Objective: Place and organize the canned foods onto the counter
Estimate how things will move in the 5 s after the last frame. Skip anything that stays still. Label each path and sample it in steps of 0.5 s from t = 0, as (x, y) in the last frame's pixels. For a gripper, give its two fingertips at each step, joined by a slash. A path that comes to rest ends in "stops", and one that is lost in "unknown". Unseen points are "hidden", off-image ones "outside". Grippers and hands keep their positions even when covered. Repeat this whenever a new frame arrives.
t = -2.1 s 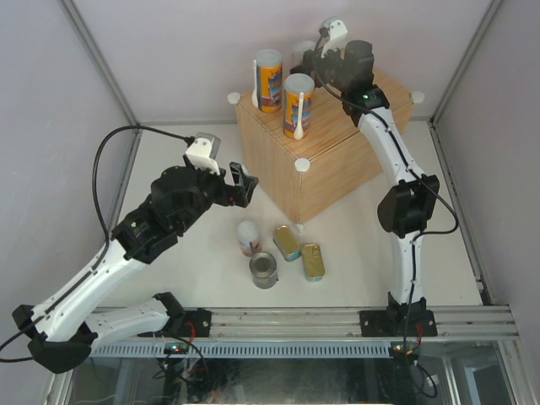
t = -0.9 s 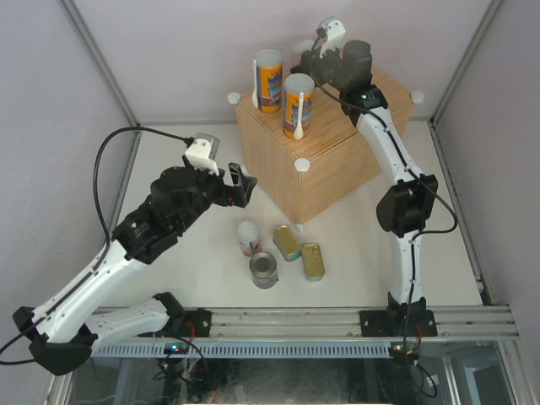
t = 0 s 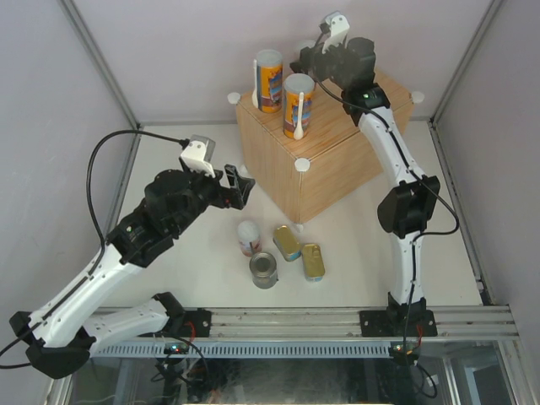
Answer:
robot's left gripper: (223, 172)/(252, 179) (223, 174)/(252, 181) (224, 174)/(252, 182) (227, 175)/(255, 183) (235, 175)/(263, 183) (242, 174)/(269, 182) (252, 173)/(277, 178) (259, 170)/(283, 175) (262, 171)/(285, 176) (265, 172)/(288, 178) (269, 175)/(292, 181)
robot's right gripper: (290, 65)/(315, 52) (293, 54)/(319, 41) (301, 44)/(328, 32) (345, 26)/(374, 21) (408, 39)/(431, 50) (442, 43)/(460, 60) (447, 65)/(457, 85) (431, 82)/(437, 101) (413, 75)/(416, 93) (388, 80)/(391, 98) (377, 83)/(379, 99)

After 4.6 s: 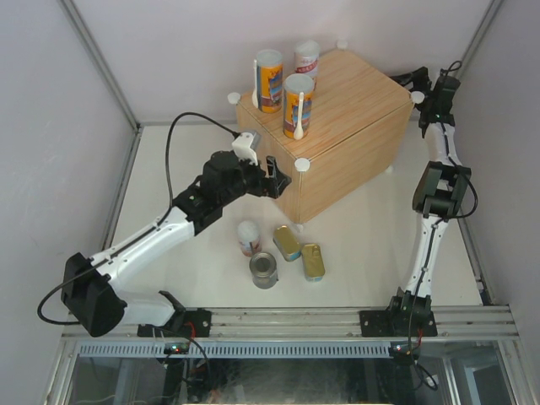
wooden box counter: (324, 133) (324, 133) (324, 133) (317, 133) (304, 133) (294, 134) (279, 133) (274, 133) (263, 133) stops
orange can with white spoon: (268, 81) (268, 81) (268, 81) (261, 82) (247, 83) (235, 83) (218, 84) (212, 83) (199, 82) stops
orange can with white spoon: (298, 106) (298, 106) (298, 106) (289, 107) (275, 108) (262, 109) (244, 109) (238, 108) (223, 107) (219, 107) (217, 106)
white and red can: (306, 65) (306, 65) (306, 65) (299, 67) (285, 68) (274, 68) (259, 68) (254, 68) (242, 68) (239, 68) (238, 68)
robot's left gripper: (267, 173)/(290, 179) (270, 175)/(292, 182) (270, 176)/(293, 182) (270, 177)/(293, 183) (264, 180)/(287, 186) (255, 184)/(279, 191) (249, 186)/(273, 191) (246, 188)/(269, 194) (241, 190)/(265, 196) (232, 197)/(257, 202) (221, 206)/(247, 210)
robot's right gripper: (385, 80)/(388, 97) (372, 85)/(375, 101) (368, 86)/(371, 102) (361, 88)/(363, 105) (348, 94)/(351, 111) (341, 98)/(345, 115) (329, 102)/(335, 118) (328, 103)/(333, 119) (319, 105)/(325, 121) (324, 106)/(331, 122) (352, 107)/(362, 124)

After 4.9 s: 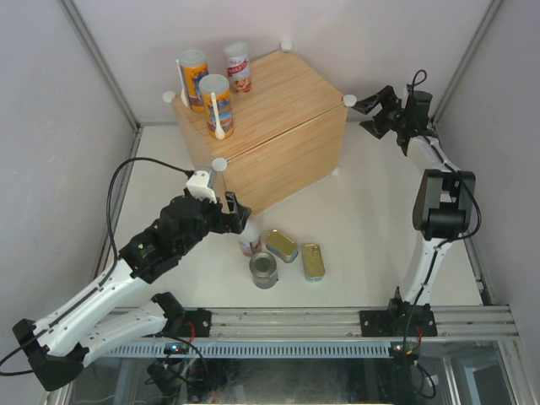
robot's left gripper: (223, 205)/(249, 209) (210, 218)/(236, 219) (206, 225)/(232, 224) (199, 230)/(225, 228) (193, 233)/(219, 230) (191, 235)/(217, 231) (188, 237)/(215, 233) stops
robot's right gripper: (350, 106)/(359, 123) (346, 123)/(368, 134) (302, 177)/(330, 175) (251, 220)/(279, 206) (235, 240)/(260, 222) (235, 244)/(259, 226) (234, 242)/(257, 226) (240, 244)/(262, 228) (239, 244)/(259, 229) stops

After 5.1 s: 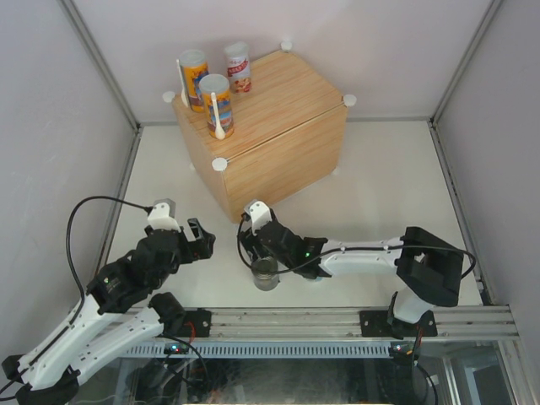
white and red can: (251, 238) (256, 232) (265, 202) (278, 158) (270, 121) (259, 101) (256, 101) stops
robot's left gripper: (185, 240)/(213, 236) (185, 238)/(213, 234) (188, 233)/(216, 228) (190, 230)/(217, 225) stops
robot's right gripper: (243, 243)/(259, 229) (248, 235)/(265, 221) (255, 208)/(275, 193) (270, 160)/(294, 146) (262, 122)/(286, 111) (252, 99)/(275, 89) (246, 99)/(268, 90) (248, 99)/(270, 91) (248, 98)/(270, 90) stops

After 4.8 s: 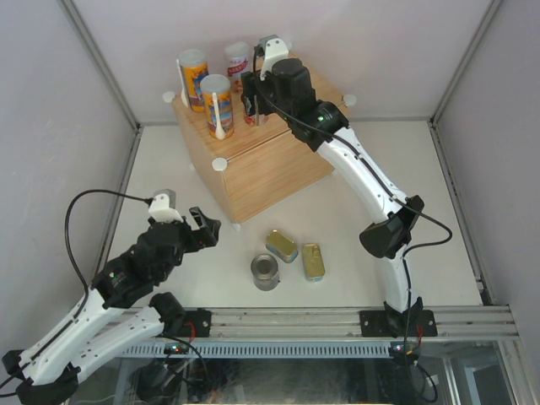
robot's right gripper: (246, 96)/(268, 88) (242, 89)/(269, 80) (240, 91)/(267, 83) (246, 93)/(274, 84) (260, 99)/(265, 97) (257, 103)/(261, 102) (259, 105)/(263, 104) (259, 106)/(262, 105) (261, 121)/(274, 116) (274, 186)/(302, 171) (281, 259)/(302, 236)

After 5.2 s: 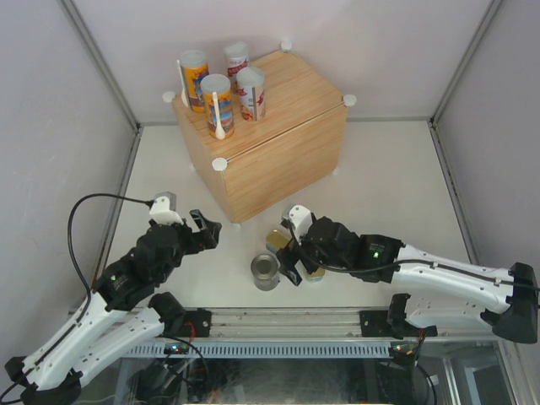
dark blue can with silver lid: (265, 273) (265, 273) (265, 273) (265, 273) (265, 273) (263, 273) (264, 264) (266, 254) (267, 244) (266, 225) (264, 211)
robot's left gripper: (192, 228)/(219, 224) (191, 230)/(218, 226) (190, 232)/(216, 227) (190, 235)/(216, 230) (189, 235)/(215, 230) (189, 236)/(215, 231) (189, 236)/(215, 231) (194, 232)/(219, 228) (208, 227)/(231, 226) (221, 215)/(240, 220) (223, 208)/(237, 219)
robot's right gripper: (280, 270)/(299, 245) (266, 283)/(283, 257) (259, 284)/(276, 258) (252, 280)/(267, 257) (252, 279)/(266, 258) (252, 283)/(266, 261) (253, 280)/(266, 261) (259, 272)/(272, 256) (264, 247)/(276, 237) (267, 217)/(274, 212) (268, 203)/(271, 200)

